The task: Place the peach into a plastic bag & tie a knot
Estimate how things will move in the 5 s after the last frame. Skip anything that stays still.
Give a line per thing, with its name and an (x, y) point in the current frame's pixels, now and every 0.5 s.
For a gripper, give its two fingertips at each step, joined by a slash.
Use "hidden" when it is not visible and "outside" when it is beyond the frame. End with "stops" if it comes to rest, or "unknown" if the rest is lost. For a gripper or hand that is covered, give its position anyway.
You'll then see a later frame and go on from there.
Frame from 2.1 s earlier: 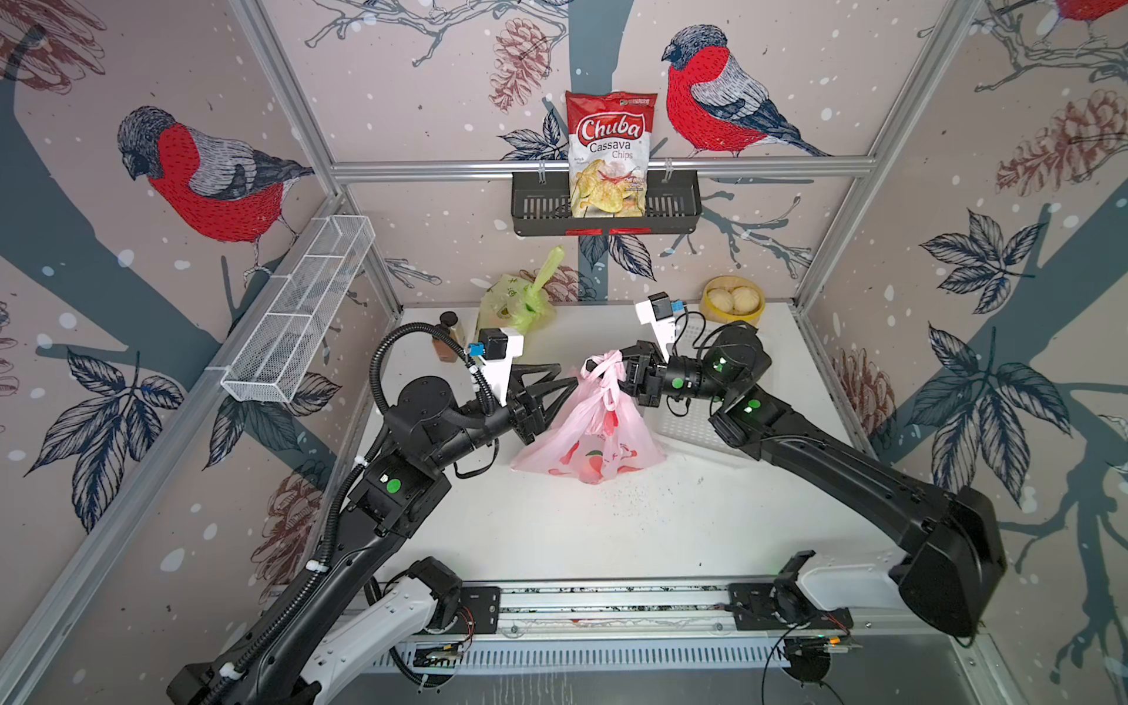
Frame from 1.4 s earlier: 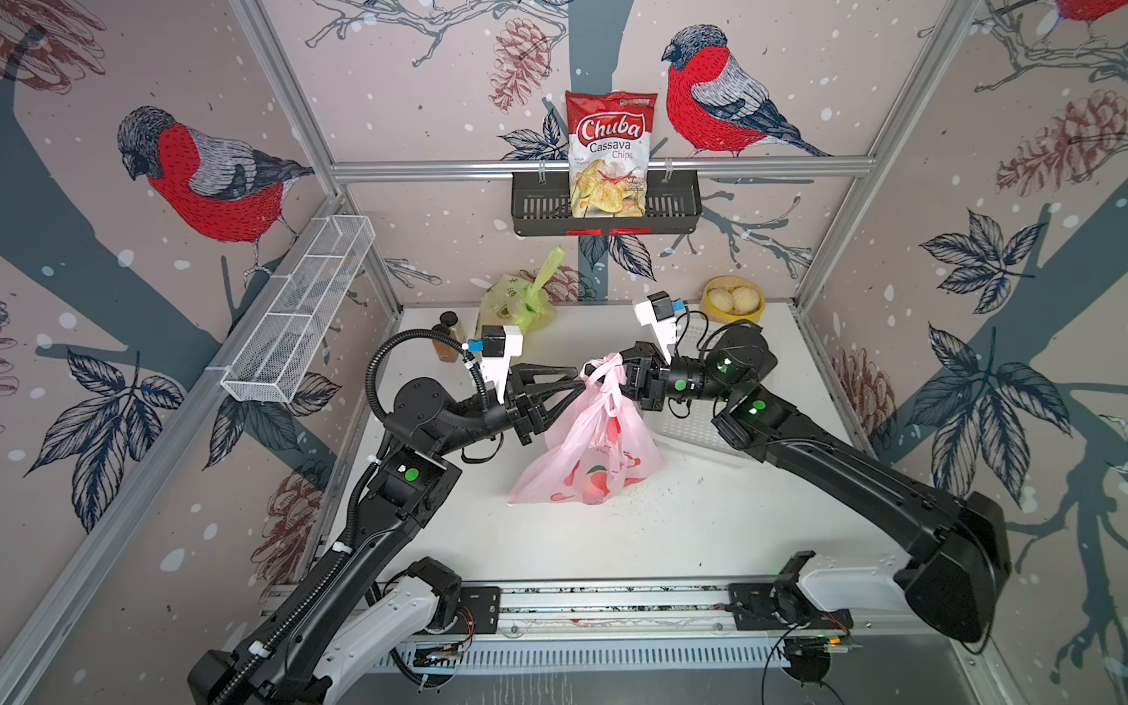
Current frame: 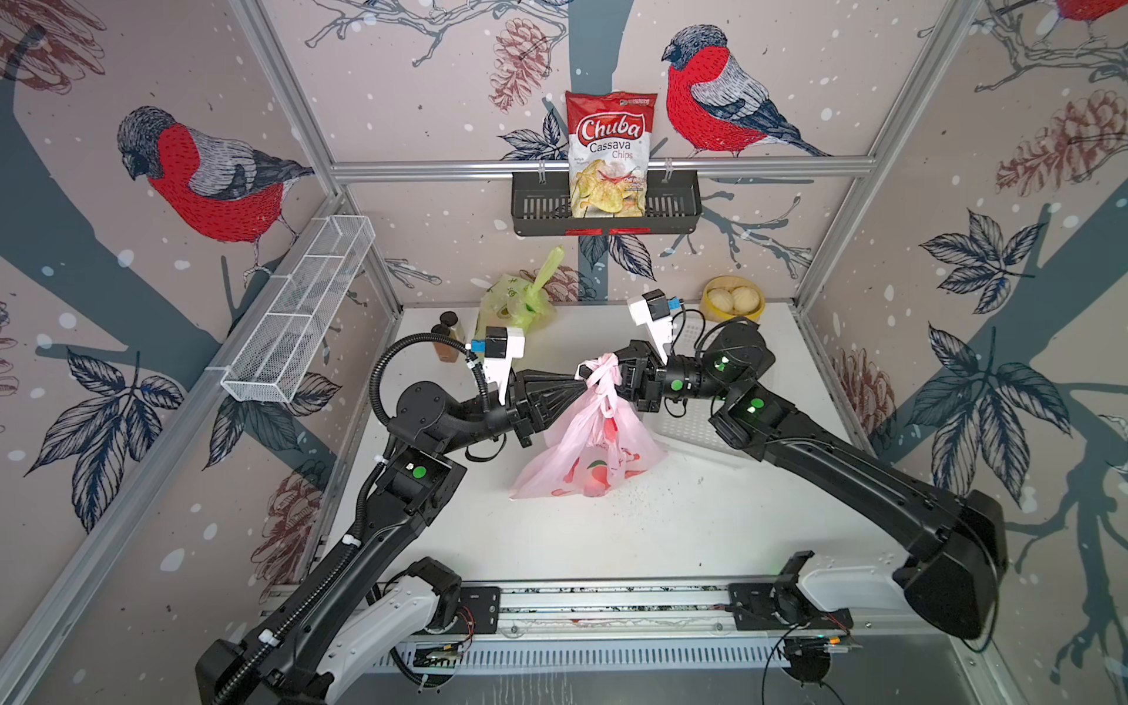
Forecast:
pink plastic bag: (594, 442) (593, 443) (599, 452) (604, 459) (605, 461) (603, 462) (588, 447) (574, 426) (579, 428) (578, 434) (574, 439)
robot's left gripper: (583, 380)/(585, 385) (583, 381)/(583, 382) (585, 389)/(585, 389) (576, 400)/(576, 400) (572, 395)/(572, 395) (578, 397)/(579, 397) (585, 410)/(585, 410) (543, 378)/(547, 382) (579, 392)/(581, 393) (557, 379)/(563, 386) (554, 368)/(561, 379)
robot's right gripper: (580, 370)/(580, 369) (576, 371)/(576, 370) (584, 381)/(584, 380) (590, 403)/(593, 399) (601, 402)/(611, 393) (584, 394)/(585, 394) (569, 376)/(570, 376) (574, 354)/(574, 354) (569, 359)/(569, 358) stops

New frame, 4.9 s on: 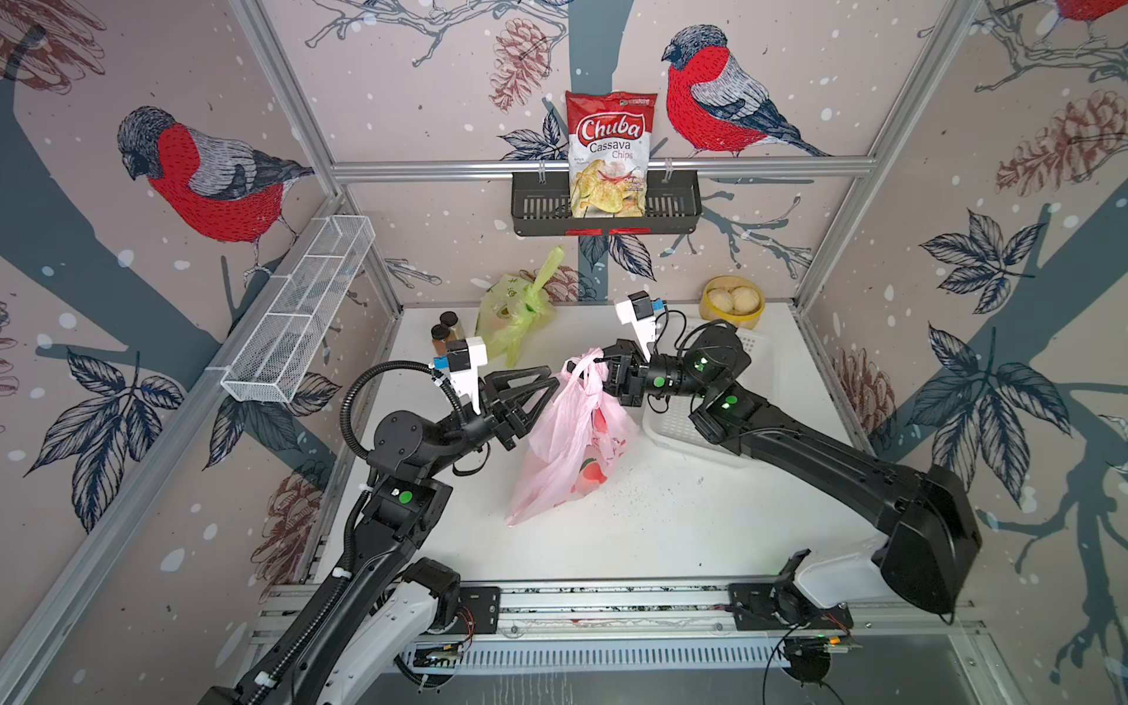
pink plastic bag: (575, 439) (573, 439) (566, 448) (562, 451) (580, 462) (582, 460) (590, 446) (589, 449) (589, 458) (582, 456) (575, 453)
robot's left gripper: (549, 369)/(556, 380) (559, 368)/(565, 380) (561, 371)/(564, 376) (559, 376)/(560, 378) (565, 387)/(566, 389) (560, 382)/(562, 385) (558, 374)/(558, 375) (542, 357)/(564, 373) (541, 371)/(568, 404) (577, 394)/(580, 401) (569, 394)/(570, 396)
robot's right gripper: (568, 365)/(568, 365) (565, 369)/(564, 369) (558, 376)/(558, 375) (557, 381)/(556, 380) (570, 393)/(569, 388) (582, 386)/(582, 378) (584, 385)/(584, 384) (584, 386)/(584, 385) (581, 393)/(580, 392) (578, 402)/(577, 401) (589, 392)/(589, 390)

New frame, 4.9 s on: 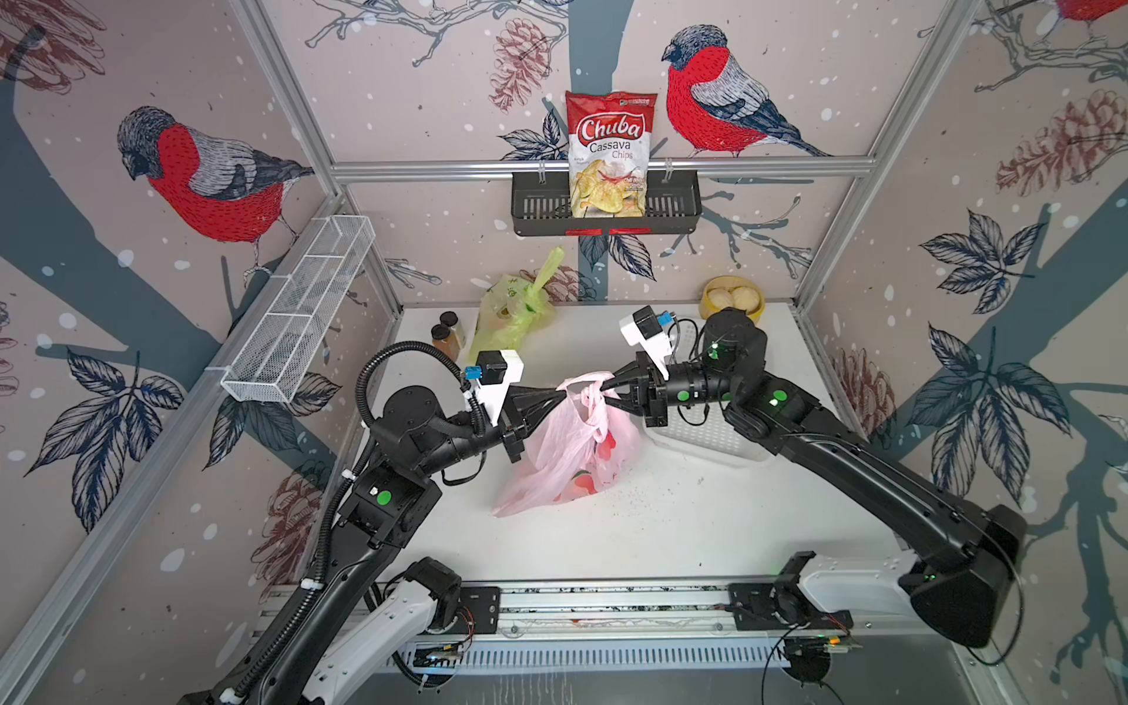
pink plastic bag: (575, 451) (579, 459) (579, 459) (576, 481) (567, 476) (571, 477) (582, 472) (573, 474) (576, 485) (567, 469) (587, 492)
robot's left gripper: (564, 391)/(565, 392) (592, 410)/(593, 410) (579, 396)/(582, 399) (561, 381)/(580, 412) (539, 378)/(556, 408) (564, 376)/(575, 397) (577, 393)/(582, 406) (578, 403)/(579, 406) (573, 402)/(577, 414) (569, 404)/(569, 405) (570, 412)/(571, 413)
robot's right gripper: (588, 394)/(588, 393) (578, 376)/(578, 375) (572, 386)/(571, 385) (575, 382)/(575, 381) (576, 383)/(575, 382) (578, 388)/(577, 387) (574, 392)/(573, 391) (573, 399)/(572, 398) (568, 399)/(568, 398) (564, 398)/(564, 397) (570, 407)/(572, 405)

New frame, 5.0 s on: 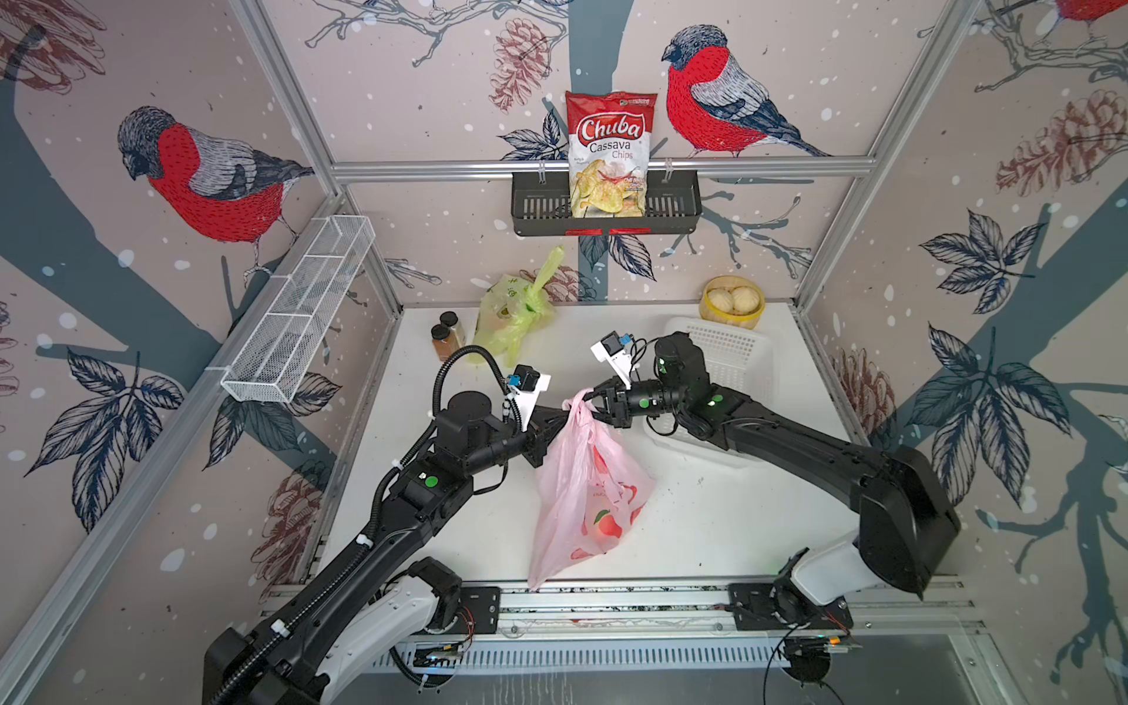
pink plastic bag: (587, 492) (585, 485) (586, 481) (587, 481) (587, 481) (586, 475) (580, 444) (575, 415) (566, 409) (546, 405) (550, 406)
robot's left gripper: (570, 412)/(571, 413) (565, 398)/(566, 398) (567, 397)/(568, 397) (570, 398)/(570, 399) (572, 400)/(572, 401) (570, 396)/(571, 397) (549, 332)/(549, 332) (534, 309)/(535, 309) (520, 301)/(541, 304) (471, 312)/(521, 313) (460, 362)/(507, 365)
robot's right gripper: (570, 407)/(572, 405) (580, 410)/(593, 399) (605, 406)/(621, 391) (588, 435)/(597, 423) (580, 435)/(588, 424) (586, 428)/(587, 427) (596, 468)/(596, 467) (620, 471)/(621, 470) (625, 470)/(638, 454) (681, 409)/(720, 402) (765, 375)/(820, 388)

